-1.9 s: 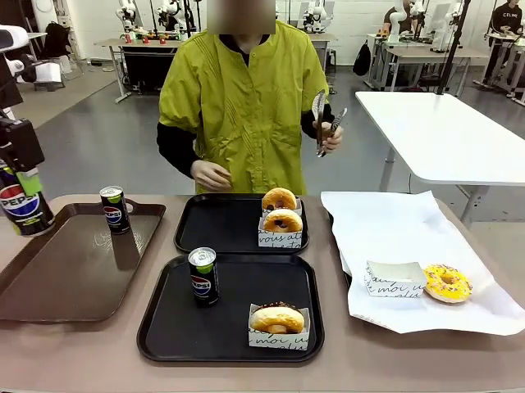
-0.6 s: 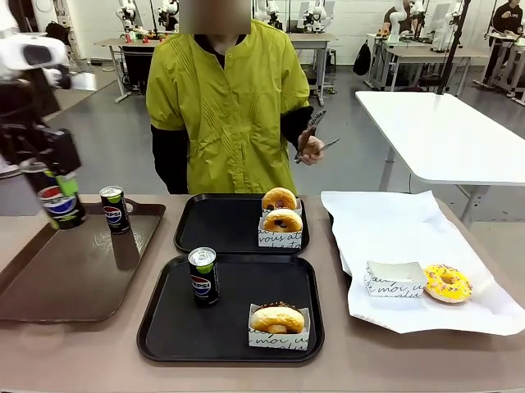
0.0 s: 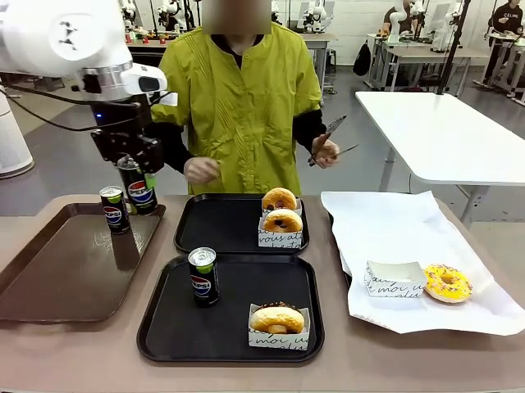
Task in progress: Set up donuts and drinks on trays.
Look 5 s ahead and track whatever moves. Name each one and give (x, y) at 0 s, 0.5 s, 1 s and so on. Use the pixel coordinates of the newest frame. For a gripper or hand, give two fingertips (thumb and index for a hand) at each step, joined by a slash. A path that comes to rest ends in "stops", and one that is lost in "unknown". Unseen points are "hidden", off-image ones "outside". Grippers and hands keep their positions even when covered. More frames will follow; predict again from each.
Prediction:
black Pepsi can: (138, 185) (144, 184) (58, 182) (22, 182) (17, 182) (24, 184) (34, 187) (56, 193) (62, 192) (64, 193) (87, 194)
white paper box with lettering: (395, 280) (395, 280) (391, 269) (348, 215) (230, 166) (227, 163) (225, 163) (226, 171) (230, 169) (231, 167) (232, 173)
yellow sprinkled donut: (446, 283) (446, 283) (446, 283) (446, 283) (446, 283) (450, 289) (453, 291) (418, 249) (281, 138) (231, 150) (230, 162)
metal tongs: (330, 143) (340, 143) (351, 149) (375, 173) (404, 210) (419, 230) (430, 244) (404, 216) (309, 142) (275, 142) (285, 143)
hand on the left: (218, 165)/(217, 174) (327, 215)/(328, 227) (375, 262)/(384, 275) (331, 209)/(334, 221) (217, 152)/(217, 168) (214, 150)/(214, 165) (213, 149)/(212, 164) (214, 157)/(213, 172) (216, 155)/(217, 170) (216, 153)/(216, 167) (215, 158)/(217, 172)
hand on the right: (318, 138)/(332, 156) (329, 138)/(344, 155) (339, 140)/(352, 158) (358, 160)/(371, 180) (378, 191)/(393, 213) (395, 208)/(412, 230) (408, 220)/(426, 242) (392, 202)/(403, 219) (317, 140)/(320, 154) (279, 139)/(283, 151) (286, 145)/(288, 157)
robot's left gripper: (151, 187)/(130, 181) (176, 189)/(156, 183) (38, 179)/(18, 173) (36, 181)/(15, 176) (27, 178)/(6, 173) (29, 183)/(9, 178) (46, 184)/(26, 179) (70, 194)/(51, 188) (74, 193)/(56, 187) (74, 193)/(56, 187) (102, 194)/(84, 187)

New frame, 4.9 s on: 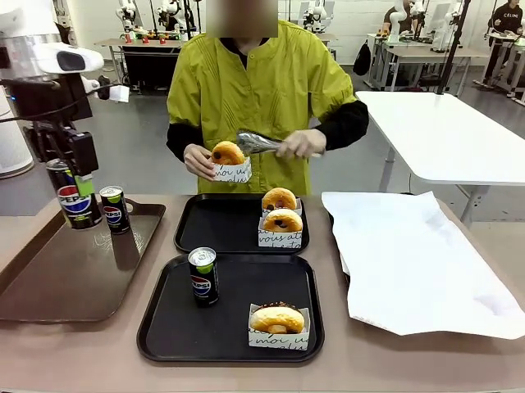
black Pepsi can: (74, 194) (139, 192) (94, 192) (54, 186) (93, 183) (170, 192) (191, 197) (194, 200) (202, 207) (205, 210) (206, 212)
white paper box with lettering: (230, 169) (243, 191) (281, 276) stops
yellow sprinkled donut: (228, 158) (238, 179) (282, 269) stops
metal tongs: (276, 144) (319, 138) (332, 136) (322, 134) (305, 132) (297, 128) (296, 127) (302, 133) (308, 137) stops
hand on the left: (213, 154)/(215, 167) (223, 175)/(226, 191) (263, 260)/(262, 281) outside outside outside outside outside outside outside outside
hand on the right: (281, 144)/(281, 156) (306, 149)/(316, 160) (322, 136)/(330, 152) (313, 138)/(320, 152) (299, 142)/(303, 153) (289, 137)/(294, 147) (288, 138)/(292, 147) (295, 143)/(297, 152) (302, 146)/(303, 156) stops
robot's left gripper: (89, 195)/(71, 188) (150, 194)/(132, 188) (105, 195)/(89, 188) (45, 192)/(33, 183) (97, 185)/(81, 176) (178, 194)/(161, 185) (202, 202)/(186, 192) (202, 203)/(186, 194) (212, 210)/(196, 204) (216, 213)/(199, 205) (219, 211)/(194, 199)

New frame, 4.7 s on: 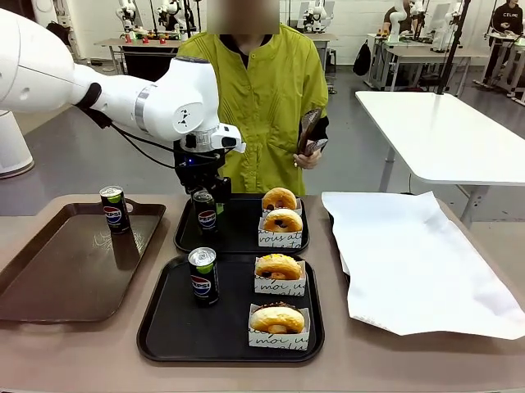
robot's left gripper: (219, 213)/(197, 202) (220, 207)/(194, 195) (208, 179)/(173, 172) (196, 179)/(157, 174) (200, 178)/(162, 173) (154, 148)/(116, 156) (54, 144)/(16, 157) (28, 119)/(16, 155) (27, 141)/(33, 180) (21, 152)/(28, 190) (21, 153)/(28, 190)

